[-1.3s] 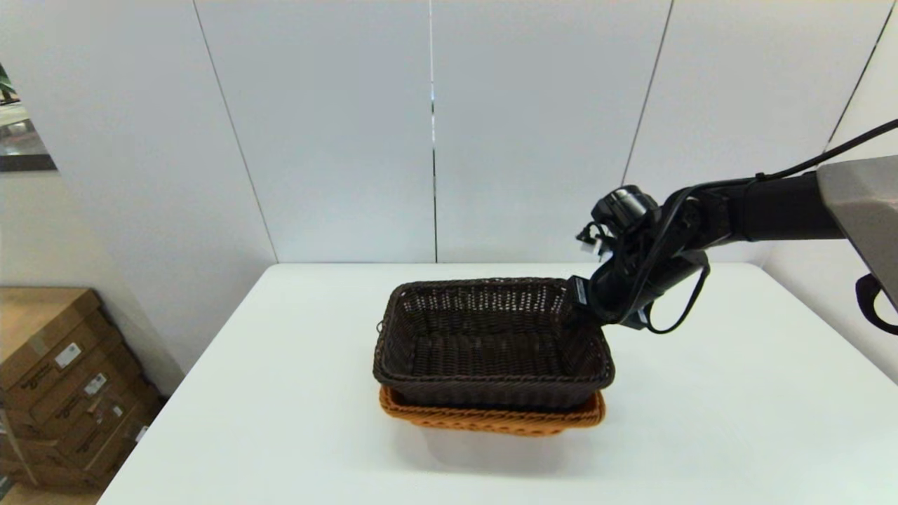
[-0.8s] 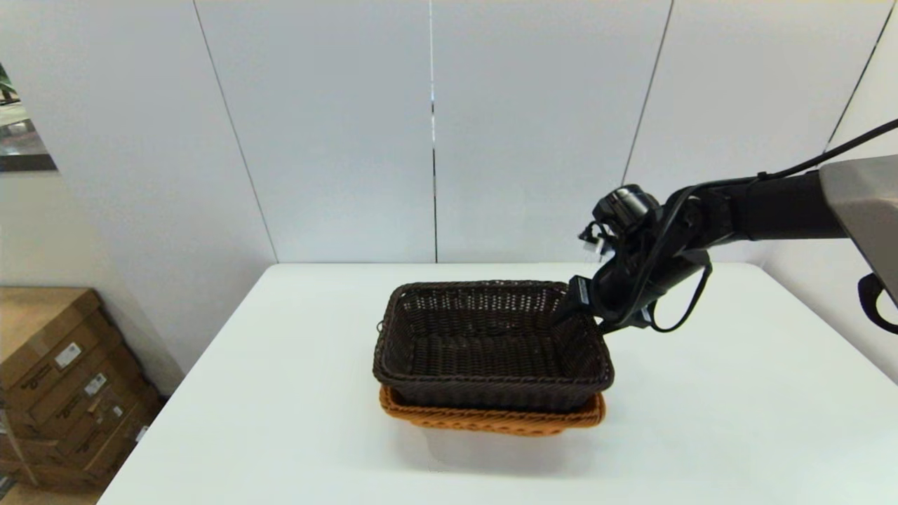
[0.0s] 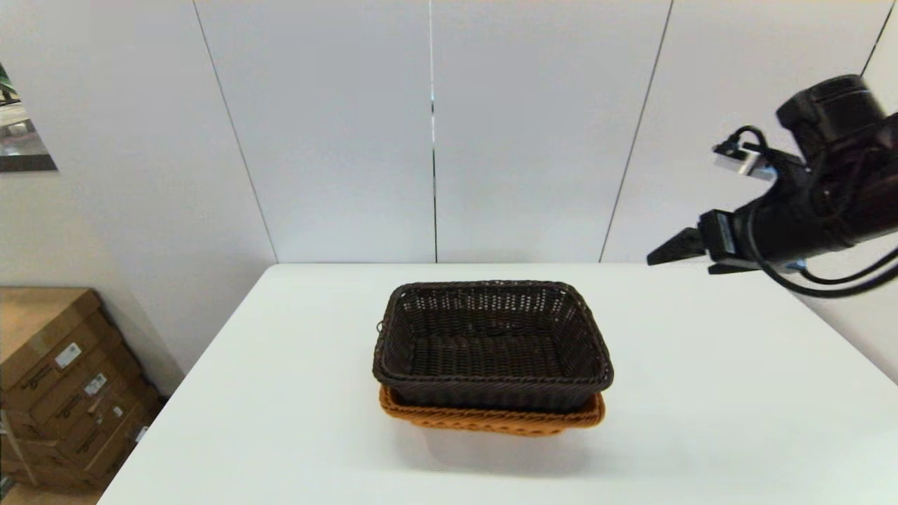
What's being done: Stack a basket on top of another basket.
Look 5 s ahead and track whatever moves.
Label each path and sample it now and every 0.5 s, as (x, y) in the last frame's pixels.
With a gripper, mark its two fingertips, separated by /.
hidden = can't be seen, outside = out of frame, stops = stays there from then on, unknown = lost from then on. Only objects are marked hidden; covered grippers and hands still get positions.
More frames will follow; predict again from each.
robot's right gripper: (647, 258)/(704, 267) (805, 368)/(873, 341) outside outside outside outside outside outside outside stops

